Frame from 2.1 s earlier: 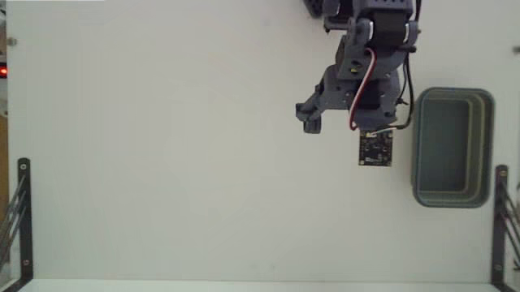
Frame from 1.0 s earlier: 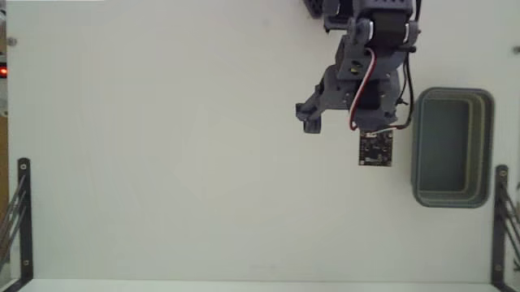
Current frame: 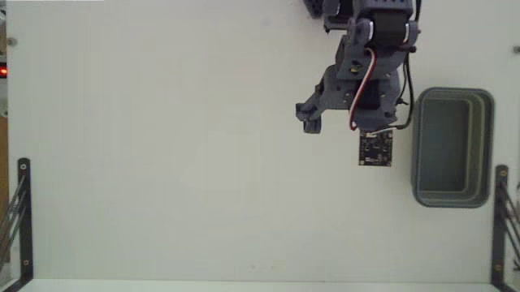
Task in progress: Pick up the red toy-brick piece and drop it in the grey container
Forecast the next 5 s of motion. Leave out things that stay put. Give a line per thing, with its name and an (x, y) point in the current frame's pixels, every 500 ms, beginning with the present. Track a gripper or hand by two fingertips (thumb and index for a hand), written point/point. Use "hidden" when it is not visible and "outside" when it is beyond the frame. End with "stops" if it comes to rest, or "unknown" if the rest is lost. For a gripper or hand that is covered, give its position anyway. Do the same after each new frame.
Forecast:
red toy-brick piece: hidden hidden (193, 17) (154, 93) stops
human hand: outside outside (211, 12)/(173, 24) (173, 87)/(133, 101) (175, 71)/(123, 79) outside outside outside outside outside outside

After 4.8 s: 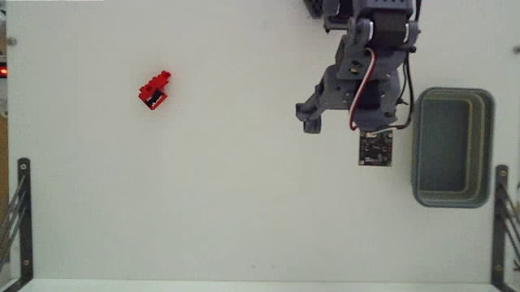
gripper: (356, 124)/(355, 58) (356, 124)/(355, 58) (356, 124)/(355, 58) (356, 124)/(355, 58) (356, 124)/(355, 58) (356, 124)/(355, 58) (356, 124)/(355, 58) (356, 124)/(355, 58) (356, 124)/(355, 58) (356, 124)/(355, 58) (334, 122)/(344, 58)

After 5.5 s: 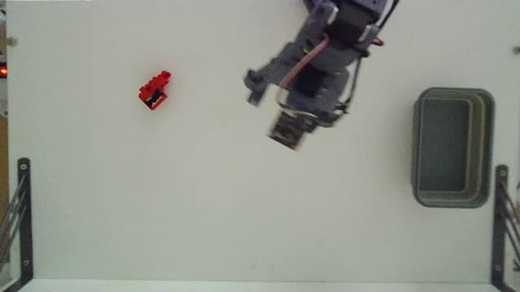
gripper: (294, 111)/(325, 54) (261, 90)/(308, 45) (242, 70)/(298, 37) (234, 60)/(294, 33) (233, 58)/(293, 32) (229, 52)/(291, 29) (228, 50)/(290, 28) (227, 49)/(290, 28) (223, 52)/(286, 30) (207, 64)/(271, 40) (190, 75)/(254, 51)

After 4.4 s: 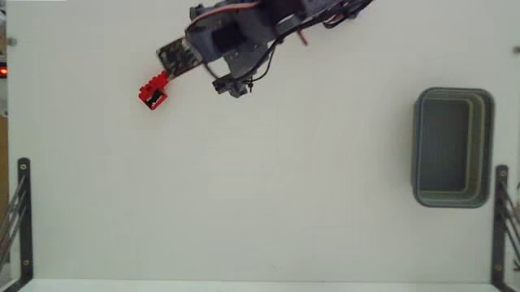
gripper: (210, 62)/(274, 38) (192, 73)/(256, 49) (176, 84)/(241, 59) (161, 94)/(226, 69) (149, 102)/(214, 77) (149, 102)/(214, 77) (148, 102)/(213, 77) (148, 102)/(213, 77) (144, 104)/(209, 80) stops

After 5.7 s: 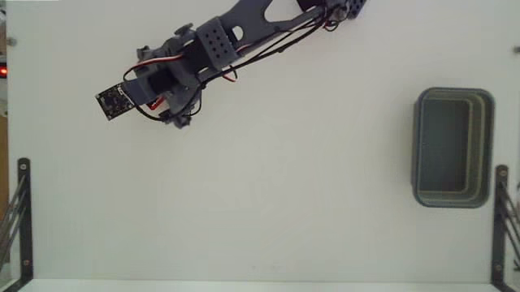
gripper: (150, 104)/(211, 81) (150, 104)/(211, 81) (150, 105)/(209, 82) (150, 105)/(206, 83) (150, 105)/(203, 85) (149, 105)/(200, 86) (149, 106)/(197, 88) (149, 106)/(194, 89) (149, 106)/(191, 90) (149, 107)/(187, 92) (148, 107)/(183, 93)

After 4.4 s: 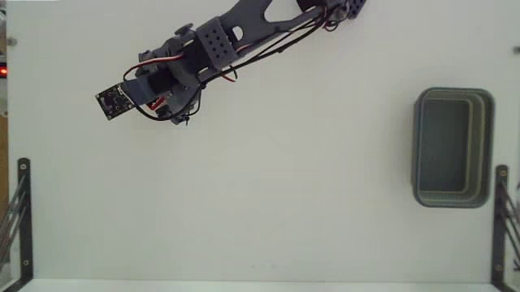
gripper: (149, 107)/(188, 92) (148, 107)/(184, 93) (148, 107)/(180, 95) (148, 107)/(177, 96) (148, 107)/(173, 98) (148, 107)/(170, 99) (148, 107)/(168, 100) (148, 107)/(166, 100) (149, 107)/(168, 99) (148, 106)/(168, 98) (141, 106)/(161, 98)

